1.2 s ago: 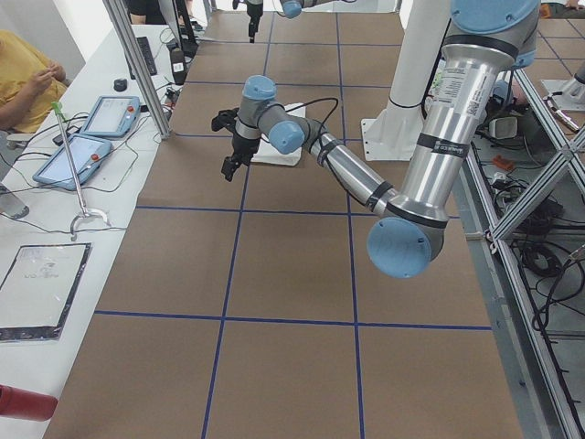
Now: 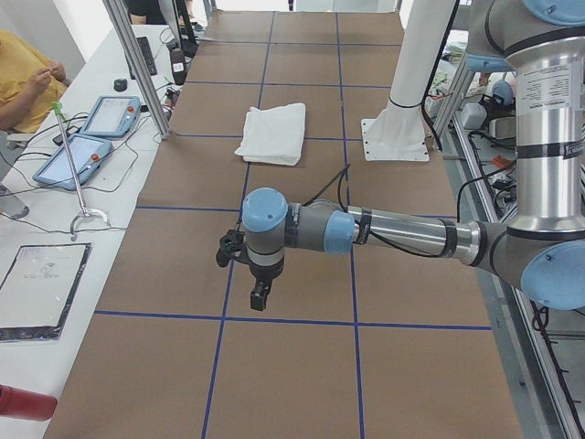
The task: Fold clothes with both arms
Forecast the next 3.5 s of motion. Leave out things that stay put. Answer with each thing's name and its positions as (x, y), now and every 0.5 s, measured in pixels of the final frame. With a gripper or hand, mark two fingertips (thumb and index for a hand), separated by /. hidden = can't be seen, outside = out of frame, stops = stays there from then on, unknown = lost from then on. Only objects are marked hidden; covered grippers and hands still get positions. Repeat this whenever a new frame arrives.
hand on the left: (48, 69)/(53, 68) (48, 69)/(53, 70) (48, 70)/(54, 71) (49, 71)/(54, 73) (51, 74)/(57, 75) stops
robot's left gripper: (260, 305)/(271, 274) (284, 313)/(292, 281) (281, 321)/(288, 288) stops

